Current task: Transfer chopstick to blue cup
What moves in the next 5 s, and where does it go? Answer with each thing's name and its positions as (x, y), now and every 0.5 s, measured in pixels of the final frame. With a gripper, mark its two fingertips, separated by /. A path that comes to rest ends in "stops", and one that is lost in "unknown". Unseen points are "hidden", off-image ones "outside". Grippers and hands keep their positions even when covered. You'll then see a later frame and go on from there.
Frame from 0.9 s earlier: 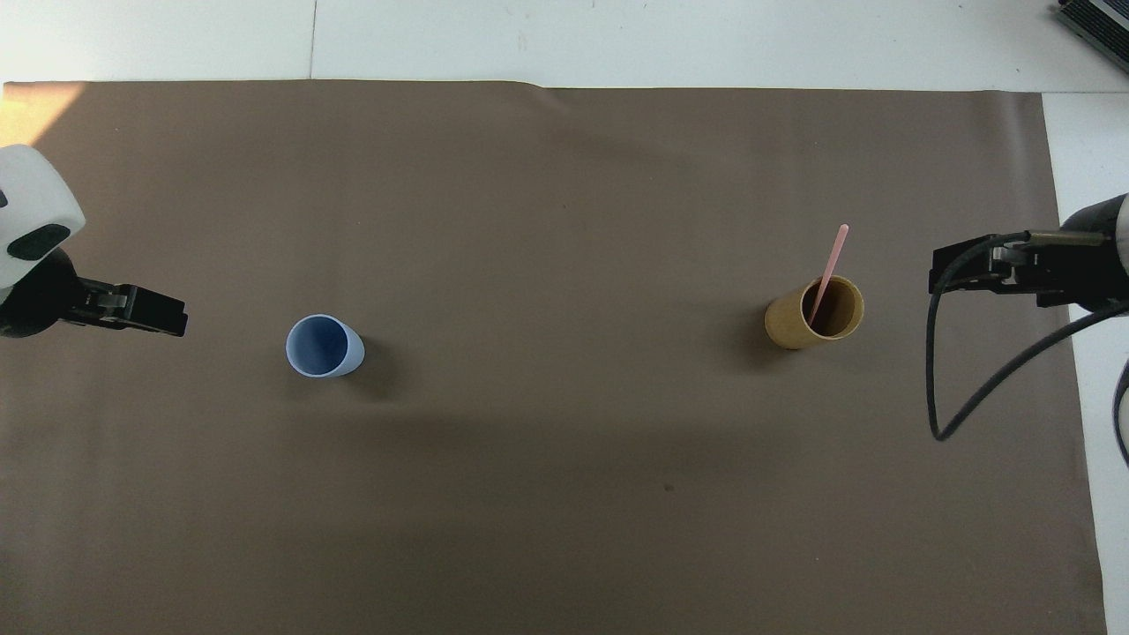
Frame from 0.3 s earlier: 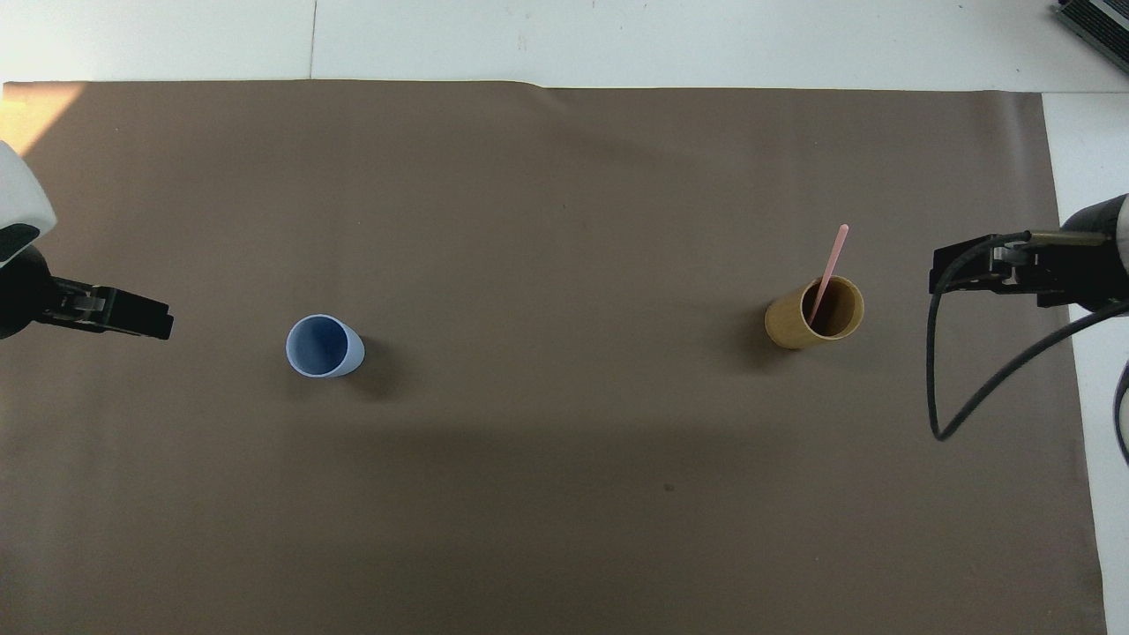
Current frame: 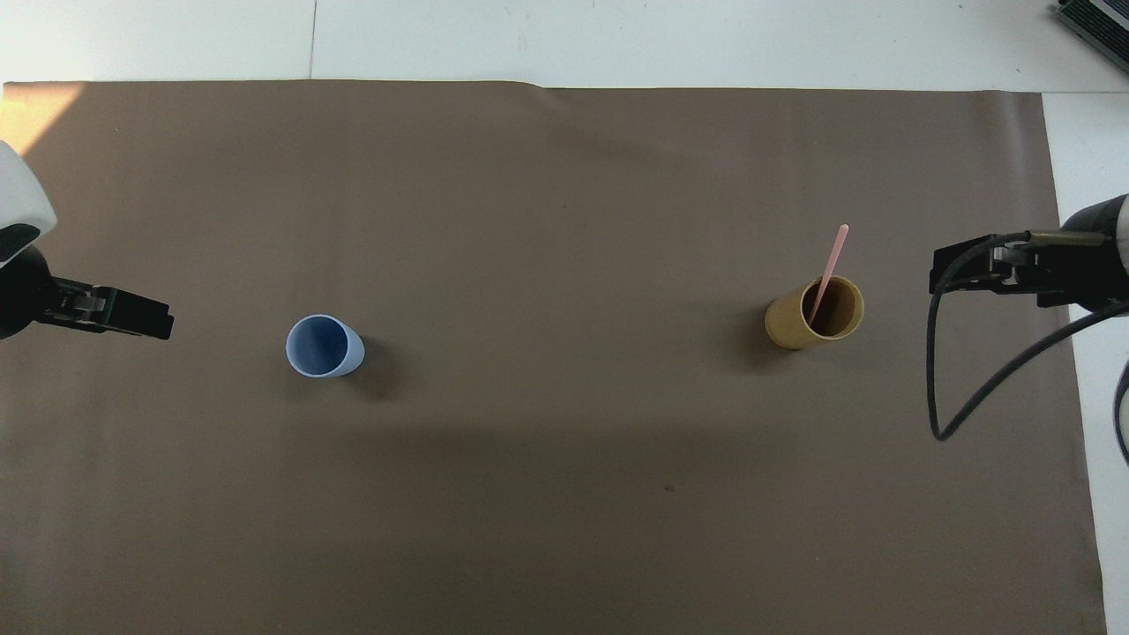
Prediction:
blue cup: (325, 346) (325, 346) (325, 346) (325, 346) (331, 341) (408, 296) (502, 283) (570, 298) stops
pink chopstick: (827, 277) (827, 277) (827, 277) (827, 277) (827, 277) (826, 278) (822, 279) (827, 279) (879, 272) (780, 263) (649, 276)
robot's left gripper: (162, 325)/(66, 313) (183, 314)/(91, 302) (283, 317)/(210, 314) (321, 339)/(255, 339) (313, 334)/(304, 333) (345, 277)/(341, 276) (490, 276)/(487, 275) (546, 293)/(543, 292) (555, 289)/(525, 283) (473, 250)/(396, 245) (292, 269)/(211, 264)
robot's right gripper: (1039, 294)/(937, 283) (1039, 294)/(937, 283) (1045, 295)/(944, 282) (1039, 272)/(941, 258) (940, 216)/(859, 206) (873, 233)/(804, 230) (842, 235)/(820, 235) (853, 223)/(846, 222) (925, 212)/(916, 212) (833, 203)/(824, 202) (664, 217)/(654, 217)

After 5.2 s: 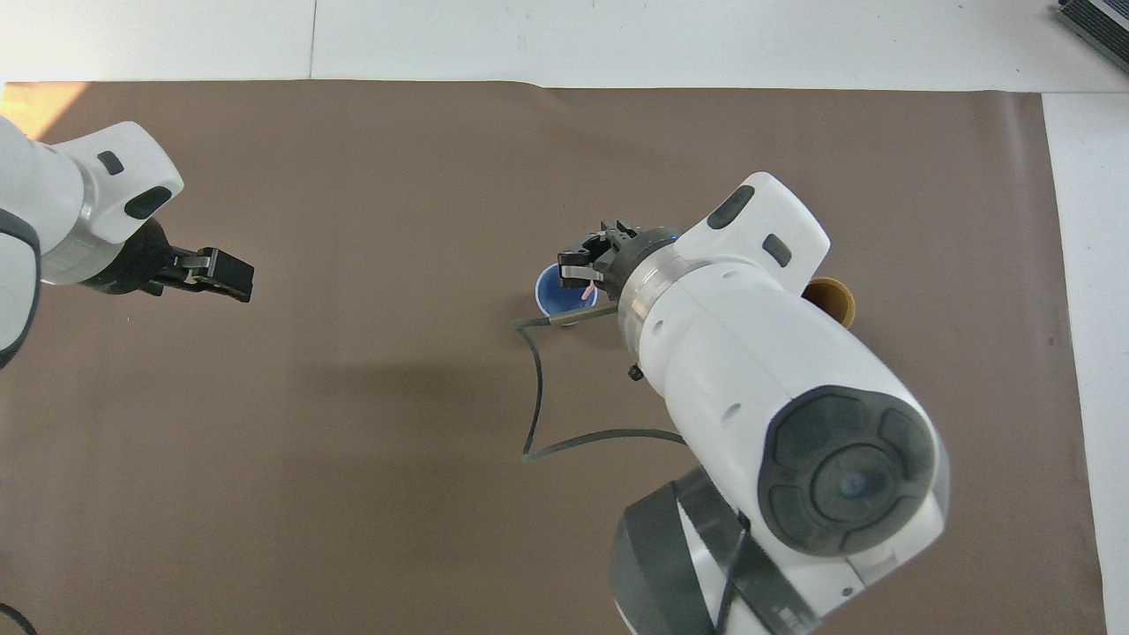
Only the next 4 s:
robot's left gripper: (242, 290)/(160, 285) (133, 298)/(50, 291) (90, 295)/outside (92, 304)/outside (101, 318)/(3, 302) (100, 317)/(1, 302) (100, 317)/(4, 305) (93, 323)/outside (93, 323)/outside
robot's right gripper: (616, 230)/(607, 231) (582, 237)/(573, 238) (587, 247)/(572, 249) (640, 229)/(566, 234) (674, 223)/(595, 223) (896, 243)/(809, 230) (1049, 281)/(949, 259) (1056, 289)/(957, 272) (1045, 290)/(947, 277)

